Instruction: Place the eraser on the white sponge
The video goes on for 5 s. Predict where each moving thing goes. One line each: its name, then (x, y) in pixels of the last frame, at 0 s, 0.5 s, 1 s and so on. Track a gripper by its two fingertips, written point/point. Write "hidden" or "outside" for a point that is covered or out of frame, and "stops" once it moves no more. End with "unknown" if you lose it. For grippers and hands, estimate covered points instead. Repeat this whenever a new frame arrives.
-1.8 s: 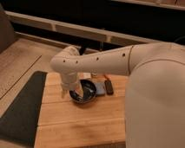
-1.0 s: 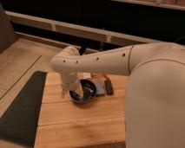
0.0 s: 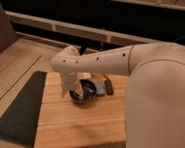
robot's right gripper: (64, 97)/(82, 95) (64, 97)/(82, 95) (77, 83)/(95, 78) (80, 80)/(98, 75) (100, 82)/(117, 79) (107, 72)/(123, 70) (107, 73)/(123, 71) (109, 79)/(123, 79) (108, 80)/(122, 80) (107, 81)/(120, 81) (107, 83)/(119, 83)

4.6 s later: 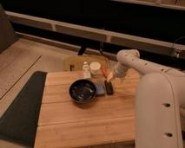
dark rectangular eraser: (109, 87) (109, 87) (109, 87) (109, 87) (109, 87) (111, 87) (109, 85) (106, 84) (102, 86) stops
robot's right gripper: (107, 82)/(120, 82) (107, 83)/(119, 83) (106, 83)/(119, 83) (104, 85)/(117, 84) (103, 88)/(115, 86) (107, 87)/(111, 86) (108, 84)/(109, 84) (105, 83)/(106, 82) (100, 85)/(101, 84) (96, 87)/(101, 85) (94, 87)/(102, 84)

